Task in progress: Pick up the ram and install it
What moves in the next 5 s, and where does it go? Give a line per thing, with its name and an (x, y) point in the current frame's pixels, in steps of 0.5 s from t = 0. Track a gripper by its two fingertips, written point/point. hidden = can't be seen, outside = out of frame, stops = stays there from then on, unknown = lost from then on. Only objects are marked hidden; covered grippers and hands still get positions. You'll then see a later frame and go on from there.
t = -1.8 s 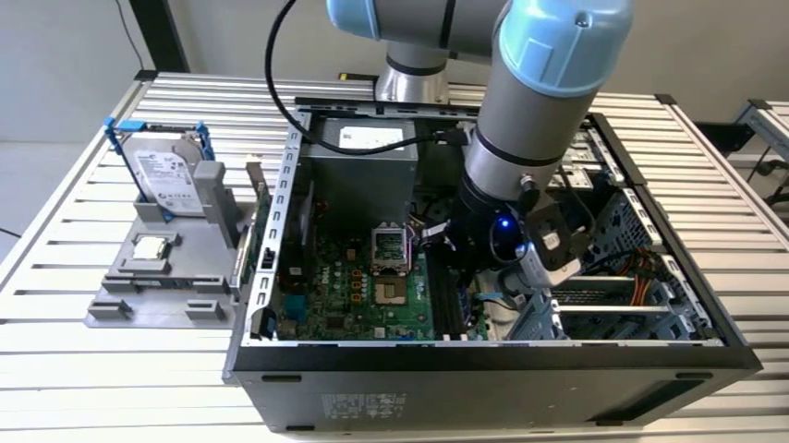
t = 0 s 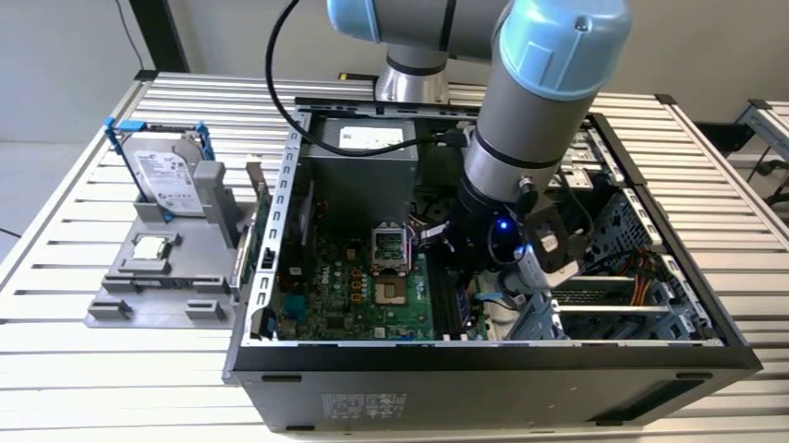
gripper: (460, 283)/(460, 283) (460, 285)/(460, 285) (460, 285)/(460, 285) (460, 286)/(460, 286) (459, 286)/(459, 286) (459, 287)/(459, 287) (495, 283)/(427, 281) (498, 276)/(429, 273) (502, 267)/(431, 265) (465, 272)/(465, 272) (465, 272)/(465, 272)

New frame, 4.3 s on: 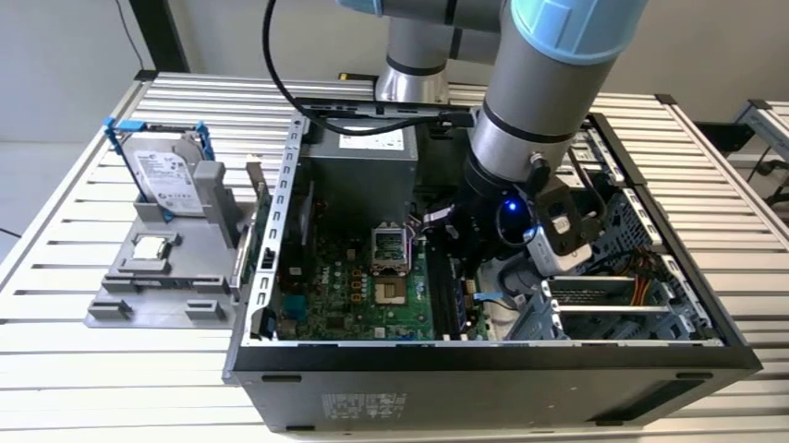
gripper: (502, 267)/(431, 264) (465, 272)/(465, 272) stops

